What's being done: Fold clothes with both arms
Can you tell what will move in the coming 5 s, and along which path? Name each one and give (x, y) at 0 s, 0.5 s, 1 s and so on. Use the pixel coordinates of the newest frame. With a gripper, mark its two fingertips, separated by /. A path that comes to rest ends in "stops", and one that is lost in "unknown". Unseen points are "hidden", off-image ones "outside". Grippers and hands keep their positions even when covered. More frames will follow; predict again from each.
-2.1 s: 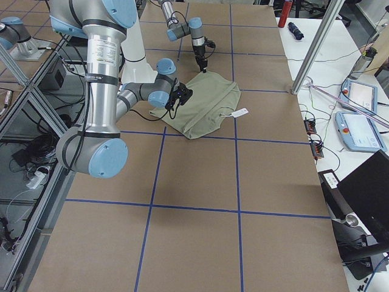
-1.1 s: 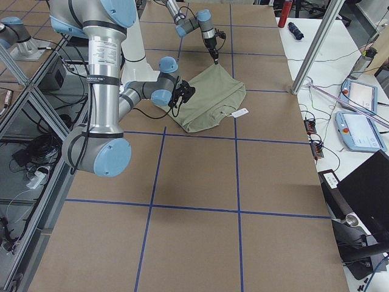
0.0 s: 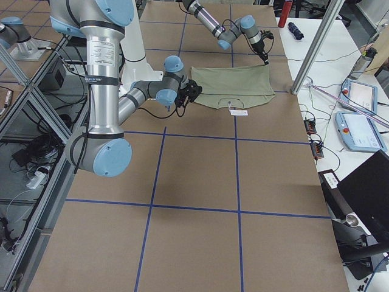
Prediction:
robot's left gripper: (267, 65)/(267, 65) (268, 64)/(270, 65) (255, 59)/(257, 60) (251, 57)/(252, 59) stops
robot's right gripper: (194, 95)/(184, 107) (201, 91)/(192, 103) (206, 82)/(200, 93) (202, 80)/(203, 91) (198, 86)/(201, 92) (198, 89)/(200, 93) (200, 91)/(200, 92) (200, 98)/(200, 98) (196, 97)/(198, 101) (203, 89)/(208, 97) (214, 89)/(219, 96)

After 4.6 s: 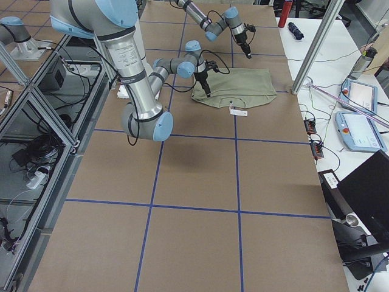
robot's right gripper: (205, 89)/(210, 97) (215, 89)/(219, 96) (218, 91)/(221, 96) (221, 93)/(221, 94) (220, 96)/(221, 97) (218, 98)/(218, 98) (218, 94)/(220, 99) (211, 88)/(211, 99) (202, 88)/(197, 99) (199, 92)/(194, 101) (199, 94)/(195, 102)

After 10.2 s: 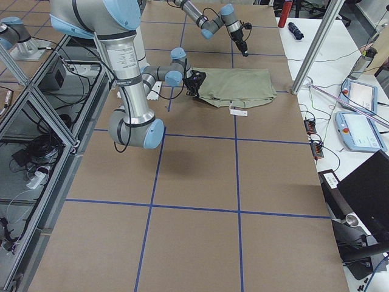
olive green shirt: (234, 87) (232, 88) (230, 89) (229, 89) (229, 89) (229, 89) (227, 89) (222, 87) (220, 87) (224, 89) (228, 90)
robot's left gripper: (245, 57)/(247, 57) (220, 58)/(222, 58) (197, 64)/(200, 64) (191, 68)/(194, 69) (189, 71)/(191, 72) (188, 72)/(190, 72) (189, 71)/(189, 71) (186, 63)/(186, 63) (182, 53)/(182, 53) (212, 52)/(212, 52) (237, 51)/(238, 51)
robot's right gripper: (198, 97)/(198, 98) (194, 98)/(194, 98) (191, 98)/(191, 99) (191, 98)/(190, 99) (191, 98)/(190, 99) (191, 98)/(190, 98) (191, 98)/(190, 98) (186, 95)/(186, 95) (183, 85)/(182, 86) (208, 84)/(208, 85) (233, 87)/(233, 88)

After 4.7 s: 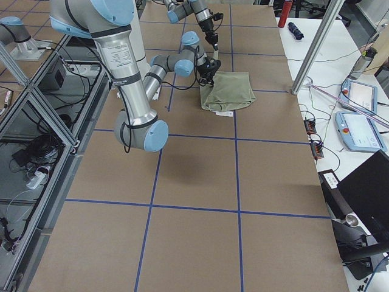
robot's left gripper: (225, 51)/(225, 51) (242, 54)/(242, 54) (249, 62)/(249, 62) (257, 57)/(260, 59) (254, 52)/(258, 53) (252, 46)/(256, 46) (252, 46)/(256, 46) (251, 45)/(255, 45) (251, 45)/(254, 45) (247, 45)/(250, 46) (245, 31)/(244, 34)
robot's right gripper: (220, 85)/(220, 86) (239, 89)/(238, 90) (247, 94)/(245, 97) (262, 97)/(259, 109) (254, 89)/(250, 100) (240, 87)/(239, 88) (232, 87)/(232, 87) (243, 91)/(243, 91) (260, 94)/(260, 94) (264, 104)/(264, 104) (265, 133)/(265, 133)

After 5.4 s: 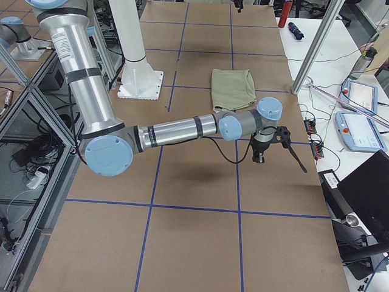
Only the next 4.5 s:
robot's left gripper: (242, 12)/(240, 15) outside outside outside outside outside outside/(214, 0) outside/(213, 0) outside/(215, 2) outside/(220, 4)
robot's right gripper: (256, 158)/(256, 158) (228, 167)/(229, 180) (221, 169)/(222, 188) (216, 171)/(216, 190) (216, 169)/(216, 189) (215, 173)/(215, 193) (213, 175)/(213, 195) (209, 178)/(209, 198) (209, 177)/(208, 197) (215, 174)/(214, 194)

